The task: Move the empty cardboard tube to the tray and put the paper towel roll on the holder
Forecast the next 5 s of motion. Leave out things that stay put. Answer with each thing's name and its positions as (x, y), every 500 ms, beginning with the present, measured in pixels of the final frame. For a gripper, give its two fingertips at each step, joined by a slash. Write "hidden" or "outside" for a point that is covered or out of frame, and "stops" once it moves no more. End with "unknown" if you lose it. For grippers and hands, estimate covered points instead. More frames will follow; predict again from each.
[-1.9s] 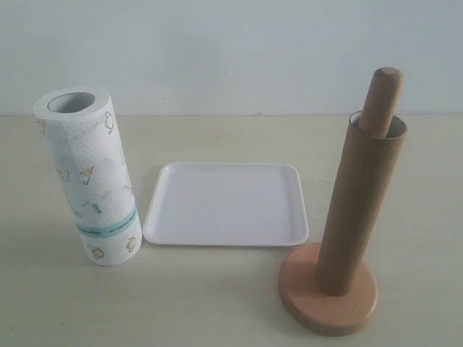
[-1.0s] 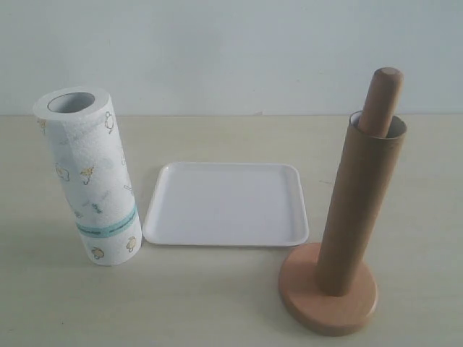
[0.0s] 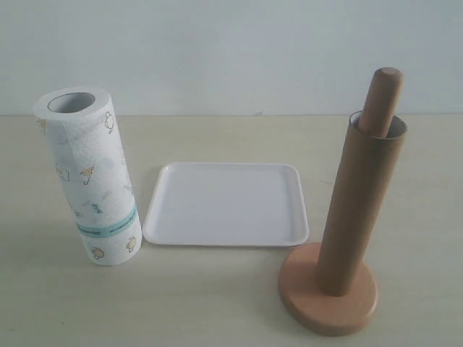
brown cardboard tube: (357, 205) (357, 205) (357, 205) (357, 205) (357, 205) (357, 205) (357, 205) (357, 205) (357, 205) (358, 204) (363, 196)
robot's right gripper: outside outside (446, 211)/(447, 210) (452, 196)/(453, 196) (451, 197)/(452, 197) (415, 229)/outside (392, 238)/(444, 206) (384, 234)/(436, 202) (350, 214)/(399, 187) (323, 197)/(365, 176) (331, 192)/(368, 177)

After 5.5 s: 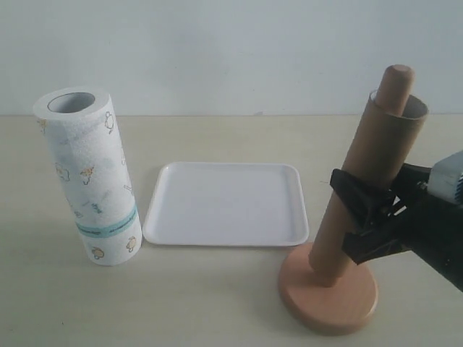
brown cardboard tube: (367, 188) (391, 114) (415, 40) hidden (223, 58) (223, 116) (230, 156) (232, 180) (228, 185) (228, 180) (228, 176)
robot's right gripper: (334, 175)/(372, 161) (359, 133)/(401, 119) outside outside (180, 35)/(216, 6) (200, 129)/(206, 93) (214, 180)/(215, 148) (215, 200)/(215, 169) (208, 199)/(210, 168) (206, 210)/(209, 172) (206, 153)/(211, 110)

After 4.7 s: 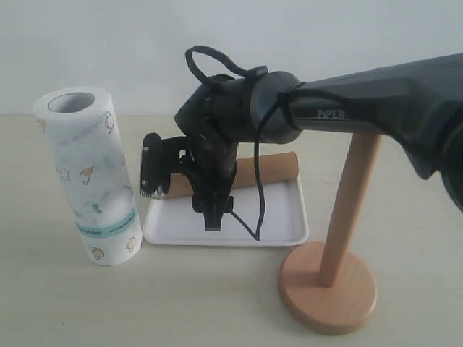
robot's right gripper: (212, 210)/(212, 171) (207, 95)/(213, 63) outside outside outside outside outside outside outside outside outside

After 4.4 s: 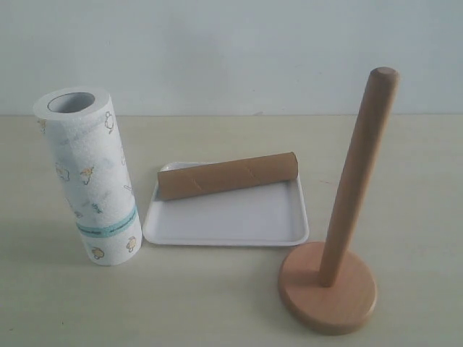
robot's left gripper: outside outside outside outside outside outside outside (2, 181)/(5, 183) (7, 191)/(24, 198) outside/(54, 188) outside/(56, 196)

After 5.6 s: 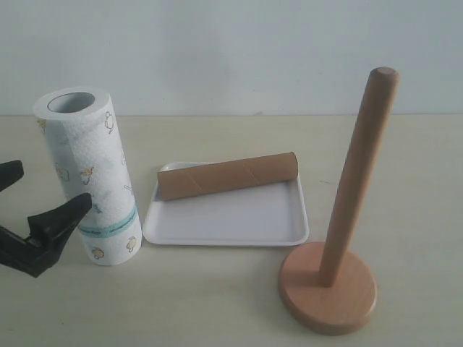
printed white paper towel roll: (93, 176) (93, 175) (93, 173) (90, 168) (70, 123) (117, 69) (215, 27) (347, 12) (381, 33) (364, 86) (357, 160)
robot's left gripper: (25, 166)/(89, 199) (71, 146)/(123, 180) (95, 143)/(138, 168) (102, 147)/(135, 167) (74, 84)/(113, 112) outside/(89, 16) outside outside outside (395, 11)/(459, 41) (360, 136)/(403, 178)

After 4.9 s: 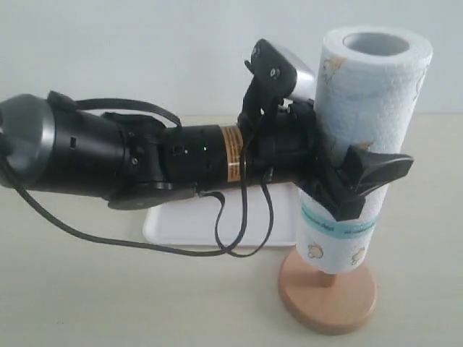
printed white paper towel roll: (357, 150) (354, 203) (360, 213) stops
robot's left gripper: (362, 121)/(408, 163) (359, 173)/(398, 216) (357, 173)/(410, 220) (359, 169)/(415, 218) (360, 21)/(443, 71) outside outside outside outside outside outside

